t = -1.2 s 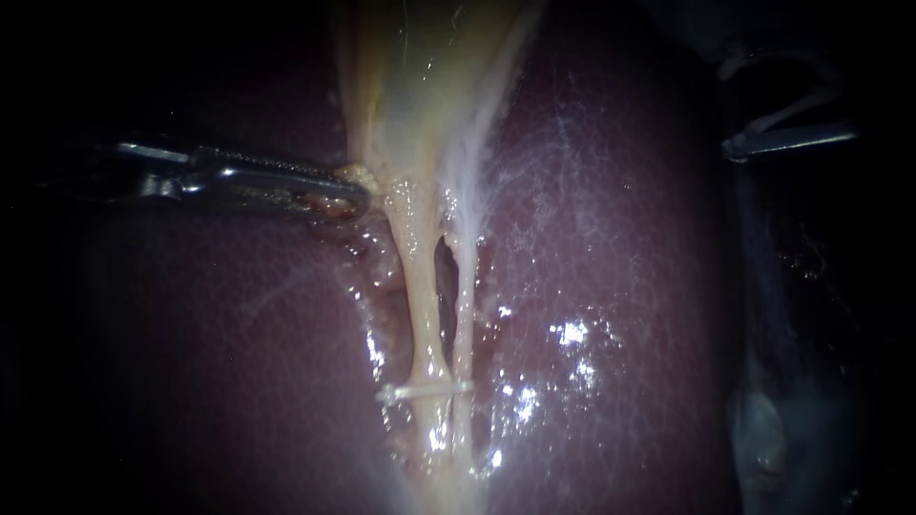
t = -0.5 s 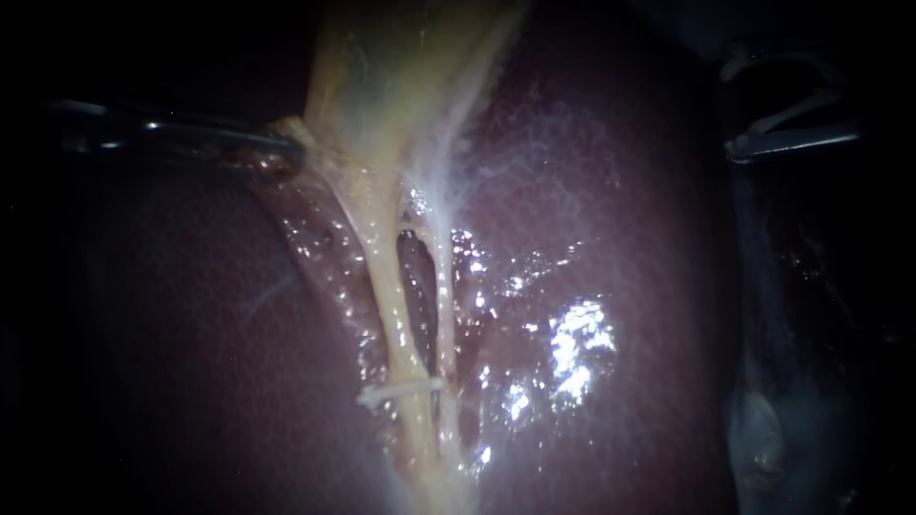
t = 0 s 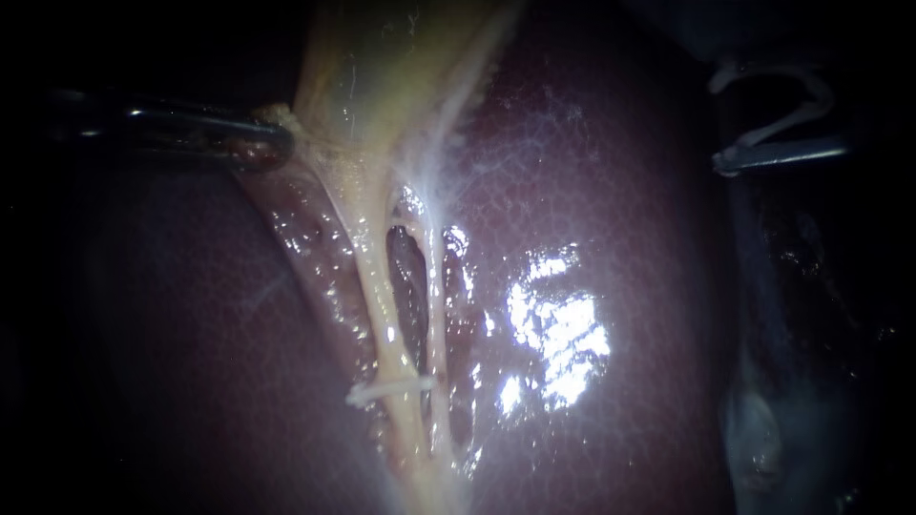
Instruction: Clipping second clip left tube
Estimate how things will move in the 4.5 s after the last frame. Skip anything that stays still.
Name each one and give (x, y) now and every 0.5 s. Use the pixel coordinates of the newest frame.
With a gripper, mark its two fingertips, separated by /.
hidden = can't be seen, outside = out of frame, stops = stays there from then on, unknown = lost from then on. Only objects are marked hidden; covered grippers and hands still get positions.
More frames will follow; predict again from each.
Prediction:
white surgical clip: (771, 114) (679, 184) (586, 254) (494, 323) (475, 339) (457, 355) (422, 356) (388, 358) (381, 361) (375, 363)
left gripper: (293, 136)/(288, 152) (296, 138)/(291, 154) (299, 140)/(293, 155) (302, 142)/(296, 157) (303, 142)/(297, 158) stops
right gripper: (713, 76)/(717, 169) (626, 146)/(624, 237) (539, 217)/(530, 304) (452, 288)/(437, 372) (435, 310)/(421, 387) (418, 333)/(406, 402) (383, 337)/(368, 404) (348, 340)/(329, 406) (337, 348)/(325, 404) (321, 360)/(313, 386)

